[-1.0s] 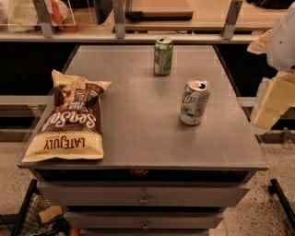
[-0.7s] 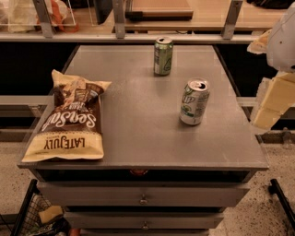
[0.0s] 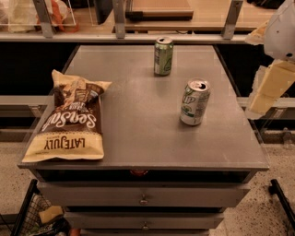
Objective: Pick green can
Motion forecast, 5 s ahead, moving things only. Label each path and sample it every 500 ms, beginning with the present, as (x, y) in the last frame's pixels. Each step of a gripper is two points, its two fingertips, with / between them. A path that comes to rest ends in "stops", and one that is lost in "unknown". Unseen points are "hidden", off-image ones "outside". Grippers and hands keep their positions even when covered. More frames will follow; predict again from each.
silver 7up can: (195, 102) (195, 102) (195, 102) (188, 100) (181, 99) (177, 98) stops
robot gripper: (252, 116)/(246, 41) (241, 103)/(239, 35) (233, 96)/(234, 31) (218, 90)/(221, 29) (204, 85)/(208, 27) (193, 79)/(199, 23) (189, 74)/(197, 18) (176, 70)/(186, 20) (165, 70)/(177, 25) (158, 70)/(172, 30) (153, 69)/(166, 35)

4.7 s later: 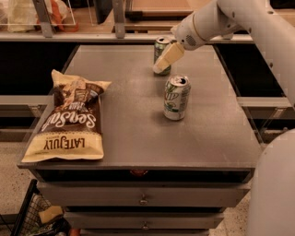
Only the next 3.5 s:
green can: (163, 56) (163, 56) (159, 58) (157, 58) (161, 53) (166, 46) (170, 41) (171, 39)
robot gripper: (156, 70)/(170, 31) (151, 69)/(164, 37) (150, 65)/(158, 43) (152, 61)/(157, 46) (157, 55)/(162, 40) (163, 50)/(168, 33) (167, 45)/(171, 27) (169, 43)/(173, 24)

